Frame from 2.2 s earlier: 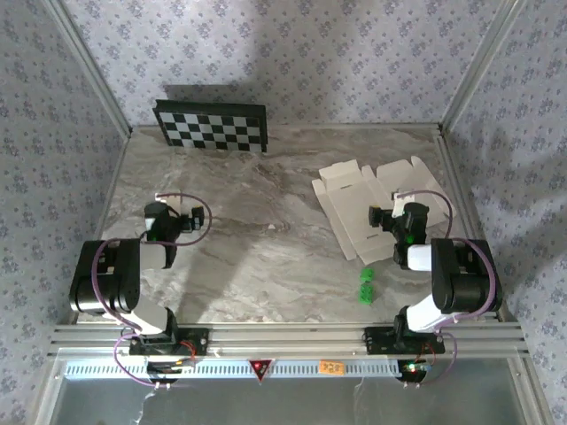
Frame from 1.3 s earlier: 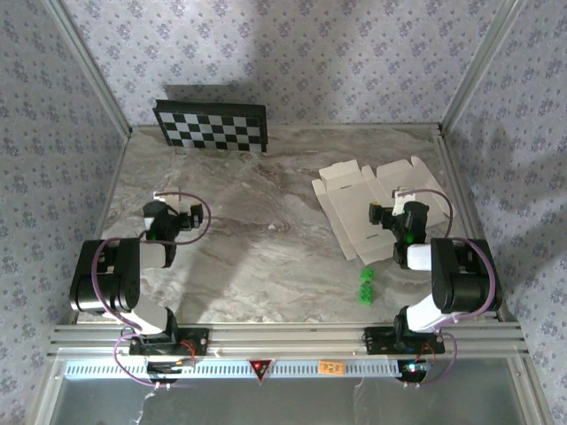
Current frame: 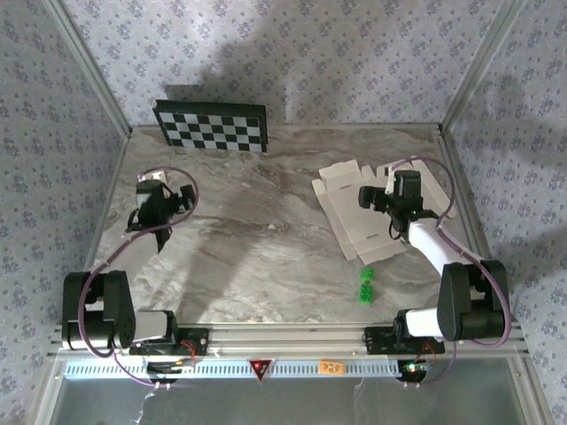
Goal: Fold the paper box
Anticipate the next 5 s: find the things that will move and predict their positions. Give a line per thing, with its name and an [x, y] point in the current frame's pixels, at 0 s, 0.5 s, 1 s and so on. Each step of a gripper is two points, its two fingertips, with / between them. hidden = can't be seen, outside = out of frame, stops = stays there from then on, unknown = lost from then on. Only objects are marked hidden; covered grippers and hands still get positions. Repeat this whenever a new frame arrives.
white cardboard box blank: [381, 209] [352, 209] [322, 209] [304, 209] [303, 209] [301, 212] [298, 219] [288, 232] [277, 247] [276, 246] [280, 240]
robot's left gripper: [155, 197]/[185, 189] [193, 194]/[219, 188] [200, 203]/[225, 196] [204, 208]/[228, 201] [245, 225]/[267, 220] [257, 238]/[278, 232] [245, 235]/[266, 226] [233, 222]/[254, 214] [245, 212]/[263, 205] [237, 211]/[257, 205] [232, 225]/[250, 217]
robot's right gripper: [366, 192]/[396, 194] [344, 215]/[368, 221] [294, 209]/[314, 212] [235, 215]/[252, 217] [293, 185]/[310, 190] [321, 194]/[338, 201] [321, 221]/[340, 225] [297, 268]/[317, 267] [266, 273]/[286, 272] [287, 233]/[306, 236] [306, 225]/[324, 231]

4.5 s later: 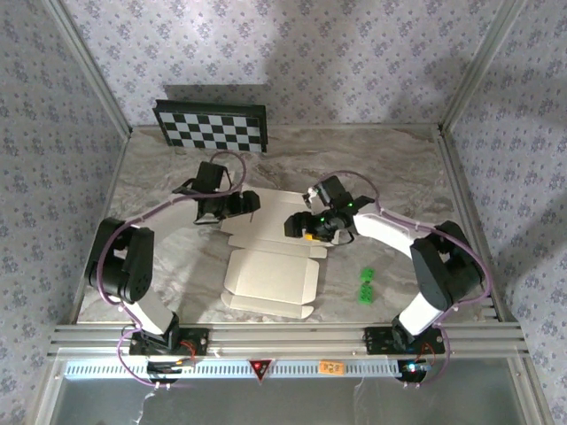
white cardboard box blank: [276, 246] [280, 240] [283, 235] stops
robot's left gripper: [237, 211]/[257, 205] [232, 225]/[250, 217] [233, 222]/[250, 212] [228, 218]/[246, 209] [225, 226]/[243, 216] [230, 232]/[247, 221] [234, 235]/[250, 225] [238, 235]/[253, 225] [244, 233]/[260, 225] [255, 229]/[266, 223] [262, 231]/[269, 226]
robot's right gripper: [286, 233]/[305, 236] [306, 225]/[324, 232] [308, 212]/[326, 219] [309, 202]/[328, 209] [279, 213]/[295, 216] [285, 226]/[300, 229] stops

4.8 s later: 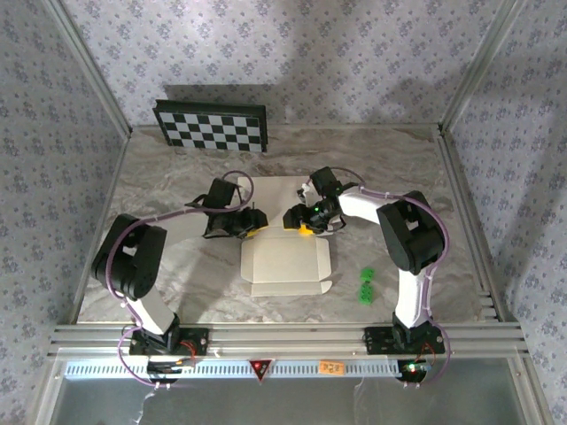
white cardboard box blank: [285, 232] [285, 232] [284, 233] [282, 239] [279, 246] stops
robot's left gripper: [259, 229]/[267, 224] [263, 232]/[268, 229] [262, 235]/[266, 233] [258, 250]/[263, 248] [247, 242]/[256, 238] [229, 199]/[240, 193] [232, 196]/[245, 188] [230, 194]/[246, 187] stops
robot's right gripper: [285, 228]/[299, 232] [285, 229]/[299, 232] [285, 231]/[299, 233] [284, 247]/[300, 249] [286, 235]/[301, 238] [273, 194]/[287, 198] [270, 194]/[282, 199] stops

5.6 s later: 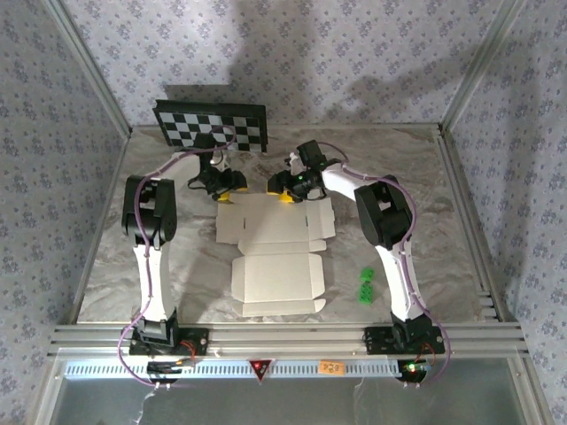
white cardboard box blank: [277, 246] [277, 246] [277, 246] [278, 247] [277, 249] [276, 250] [278, 250] [280, 250] [282, 249] [288, 240] [294, 231]
robot's left gripper: [231, 197]/[245, 190] [243, 192]/[254, 186] [252, 196]/[259, 192] [253, 200]/[260, 196] [251, 198]/[261, 195] [220, 183]/[235, 179] [212, 215]/[226, 210] [223, 213]/[230, 210] [229, 206]/[231, 205] [235, 177]/[236, 177] [245, 166]/[246, 166]
robot's right gripper: [268, 193]/[280, 199] [268, 193]/[279, 198] [268, 193]/[279, 198] [268, 193]/[279, 199] [269, 194]/[281, 200] [276, 188]/[289, 193] [285, 208]/[299, 212] [285, 209]/[299, 212] [286, 206]/[300, 209] [307, 171]/[320, 170] [313, 161]/[324, 147]

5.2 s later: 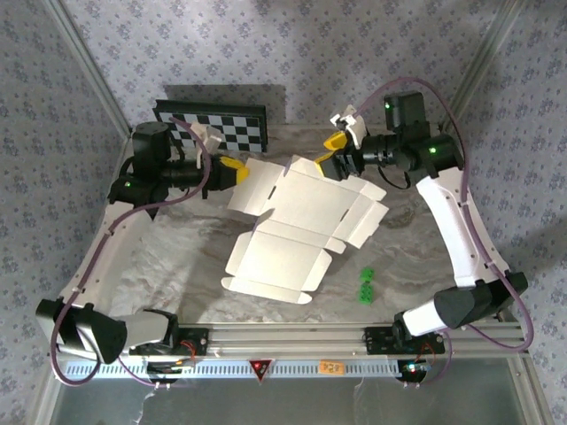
white cardboard box blank: [297, 228] [298, 236] [300, 245] [301, 253] [300, 248] [289, 223] [278, 211] [283, 223] [287, 228] [291, 233] [294, 237]
robot's left gripper: [248, 171]/[248, 171] [249, 181]/[249, 181] [249, 193]/[249, 193] [248, 195]/[248, 196] [248, 188]/[247, 198] [221, 154]/[239, 168] [231, 192]/[249, 196] [239, 212]/[252, 212] [247, 231]/[256, 230] [253, 245]/[258, 244] [256, 244]/[260, 243]
robot's right gripper: [316, 163]/[326, 147] [310, 209]/[313, 196] [317, 229]/[319, 221] [324, 235]/[325, 228] [325, 232]/[325, 231] [318, 193]/[318, 192] [313, 197]/[314, 197] [322, 210]/[323, 211] [332, 218]/[332, 218] [325, 212]/[326, 212] [312, 212]/[313, 211]

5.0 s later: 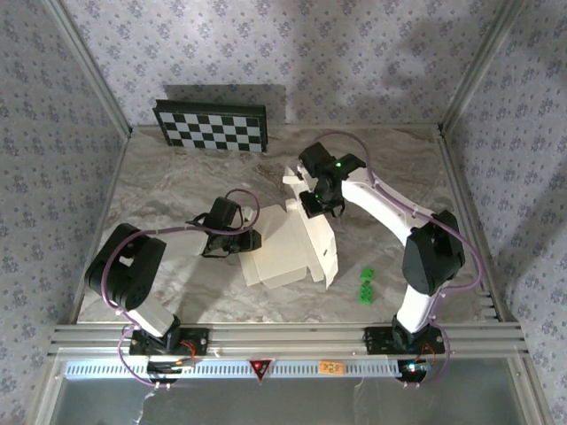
white cardboard box blank: [294, 237] [293, 239] [291, 241] [296, 243] [299, 242] [300, 240] [298, 239] [295, 240] [293, 244] [294, 246] [302, 250]
robot's left gripper: [256, 244]/[260, 243] [256, 244]/[261, 243] [255, 240]/[265, 238] [228, 206]/[244, 204] [243, 190]/[259, 195] [255, 190]/[260, 193] [260, 192]/[260, 192] [262, 199]/[263, 199] [261, 207]/[261, 207] [258, 213]/[259, 213] [259, 216]/[259, 216]
robot's right gripper: [312, 212]/[313, 211] [308, 212]/[309, 212] [306, 210]/[306, 209] [305, 207]/[306, 207] [307, 204]/[308, 203] [309, 203]/[309, 202] [309, 196]/[310, 196] [308, 200]/[309, 199] [305, 204]/[306, 203] [303, 210]/[303, 209] [291, 212]/[302, 201]

